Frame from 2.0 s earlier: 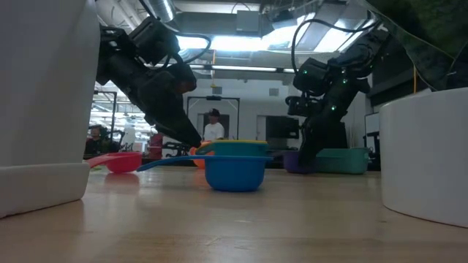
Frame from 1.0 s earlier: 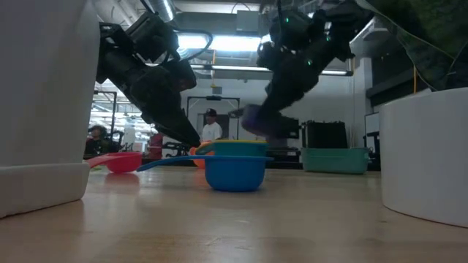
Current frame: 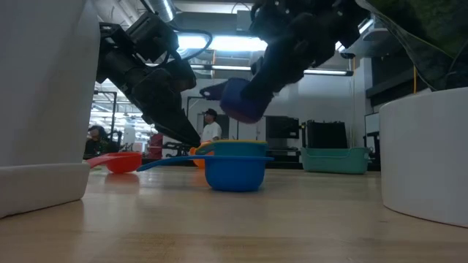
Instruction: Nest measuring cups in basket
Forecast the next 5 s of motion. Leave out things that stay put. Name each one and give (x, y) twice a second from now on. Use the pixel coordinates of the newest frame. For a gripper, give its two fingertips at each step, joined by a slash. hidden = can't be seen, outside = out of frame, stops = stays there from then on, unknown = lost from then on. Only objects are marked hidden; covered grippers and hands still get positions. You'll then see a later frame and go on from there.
purple measuring cup: (241, 99) (240, 120) (240, 127) (239, 152) stops
robot's left gripper: (199, 144)/(198, 140) (199, 144)/(198, 140) (199, 144)/(198, 140) (199, 144)/(198, 140) (198, 143)/(196, 137) (214, 98)/(210, 85) (248, 40)/(246, 29) (223, 64)/(225, 57) (210, 100)/(213, 94) (207, 120)/(212, 116) (208, 123)/(212, 120)
robot's right gripper: (241, 97)/(241, 98) (241, 119)/(241, 120) (242, 122)/(240, 122) (243, 121)/(239, 122) (252, 95)/(247, 97) (287, 65)/(282, 69) (284, 74)/(281, 78) stops

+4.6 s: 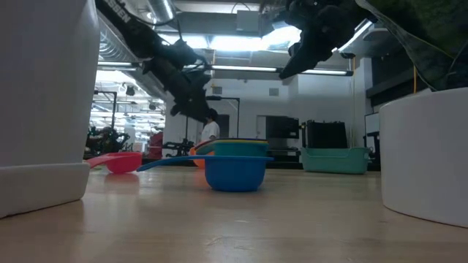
robot's left gripper: (207, 121)/(212, 117) (206, 125)/(211, 122) (199, 134)/(204, 133) (200, 135)/(205, 135) (202, 139)/(207, 139) (201, 141)/(206, 143) (207, 142)/(211, 142) (213, 129)/(217, 128) stops
robot's right gripper: (284, 74)/(280, 78) (284, 74)/(280, 78) (284, 74)/(280, 78) (284, 74)/(280, 78) (284, 74)/(280, 78) (284, 74)/(280, 78) (281, 73)/(278, 76) (266, 73)/(267, 75) (249, 106)/(251, 106) (227, 110)/(231, 111) (229, 122)/(232, 123)

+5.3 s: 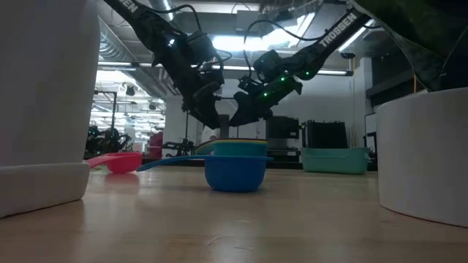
robot's right gripper: (229, 124)/(233, 125) (231, 134)/(235, 135) (231, 142)/(234, 142) (232, 145)/(234, 147) (231, 144)/(233, 146) (233, 132)/(236, 134) (255, 121)/(256, 124) (257, 136)/(258, 138) (255, 142)/(257, 144) (253, 144)/(255, 146) (251, 153)/(253, 156)

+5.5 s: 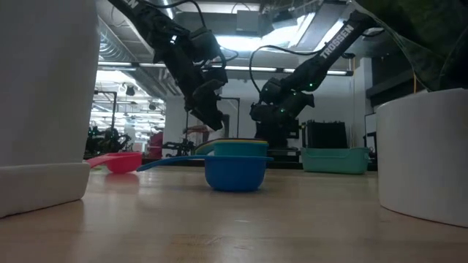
orange measuring cup: hidden hidden hidden hidden hidden (233, 137) (239, 130) (245, 116) (254, 107) (263, 97) (263, 68)
robot's left gripper: (217, 129)/(220, 128) (217, 129)/(220, 128) (217, 129)/(220, 128) (217, 129)/(220, 128) (217, 129)/(220, 128) (217, 129)/(220, 128) (219, 128)/(222, 127) (215, 133)/(217, 131) (197, 140)/(195, 139) (189, 117)/(186, 116) (175, 83)/(174, 83)
robot's right gripper: (249, 151)/(252, 155) (247, 158)/(249, 163) (245, 157)/(247, 161) (245, 158)/(246, 160) (245, 158)/(245, 159) (248, 151)/(249, 151) (256, 130)/(256, 130) (267, 110)/(267, 110) (282, 96)/(282, 97) (296, 85)/(296, 86) (292, 53)/(292, 54)

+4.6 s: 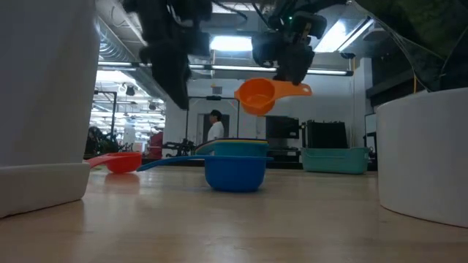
orange measuring cup: (264, 95) (263, 61) (258, 50) (252, 78) (251, 106) (254, 124) (255, 131) (255, 142) (255, 147) stops
robot's left gripper: (187, 107)/(184, 106) (173, 83)/(172, 83) (174, 84)/(174, 84) (178, 82)/(177, 82) (179, 82)/(178, 81) (179, 82)/(179, 81) (179, 82)/(179, 81) (179, 82)/(179, 81) (179, 82)/(179, 81) (184, 81)/(184, 80) (194, 102)/(193, 99)
robot's right gripper: (296, 83)/(296, 84) (292, 44)/(291, 45) (309, 47)/(308, 48) (295, 82)/(294, 83) (292, 106)/(292, 107) (294, 119)/(294, 120) (296, 128)/(295, 130) (296, 125)/(293, 133) (294, 118)/(290, 129) (281, 63)/(275, 74) (308, 35)/(295, 48)

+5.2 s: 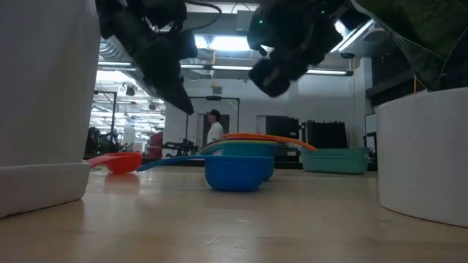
orange measuring cup: (255, 148) (255, 148) (255, 148) (252, 148) (260, 148) (260, 148) (260, 148) (254, 148) (246, 148) stops
robot's left gripper: (192, 113)/(191, 109) (190, 120)/(189, 117) (191, 121)/(190, 118) (190, 143)/(189, 141) (191, 152)/(190, 151) (203, 135)/(205, 135) (212, 150)/(215, 150) (212, 157)/(215, 157) (220, 150)/(223, 150) stops
robot's right gripper: (310, 49)/(297, 62) (323, 106)/(311, 117) (315, 144)/(306, 151) (308, 146)/(301, 153) (300, 148)/(294, 154) (301, 149)/(295, 154) (303, 149)/(298, 155) (304, 160)/(300, 163) (270, 151)/(267, 153) (273, 153)/(270, 155) (278, 151)/(276, 150)

